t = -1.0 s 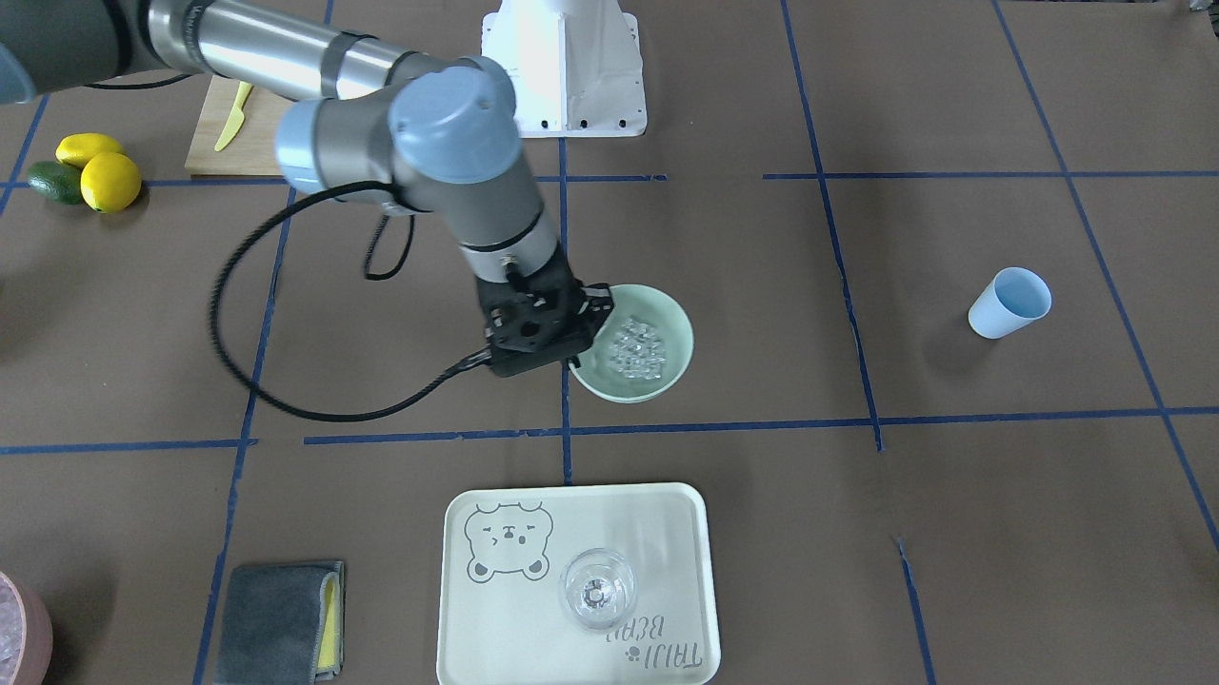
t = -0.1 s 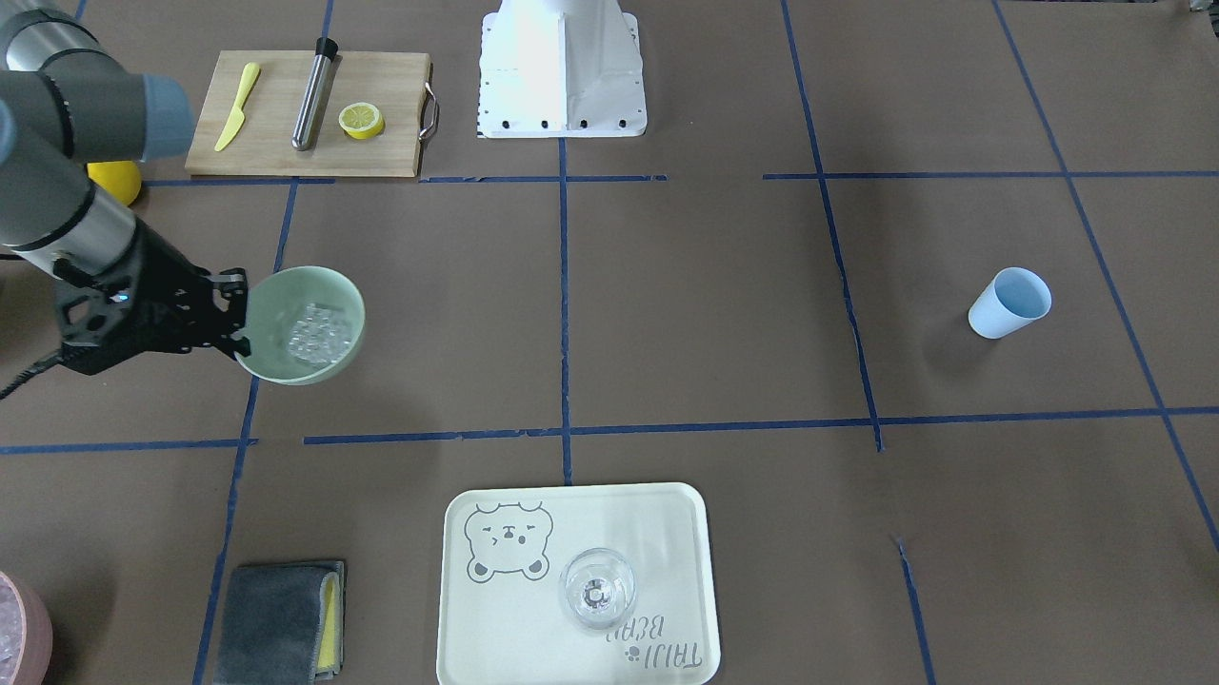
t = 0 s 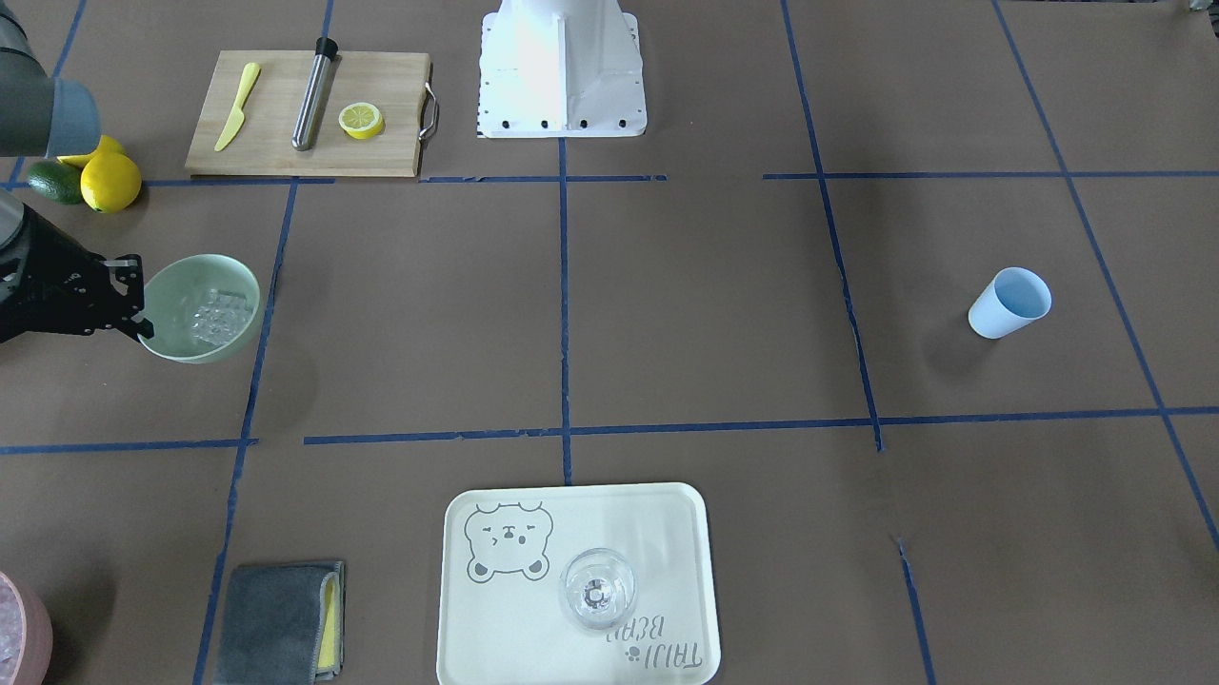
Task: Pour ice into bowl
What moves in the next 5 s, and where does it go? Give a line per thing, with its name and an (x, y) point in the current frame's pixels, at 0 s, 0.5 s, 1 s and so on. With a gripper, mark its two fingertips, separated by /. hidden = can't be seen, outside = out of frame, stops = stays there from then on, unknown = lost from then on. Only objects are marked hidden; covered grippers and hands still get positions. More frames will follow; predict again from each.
green bowl with ice: (198, 308) (166, 310) (152, 311) stops
robot's right gripper: (168, 342)/(164, 344) (126, 343)/(123, 344) (137, 340)/(109, 355) (67, 342)/outside outside outside outside outside outside outside outside

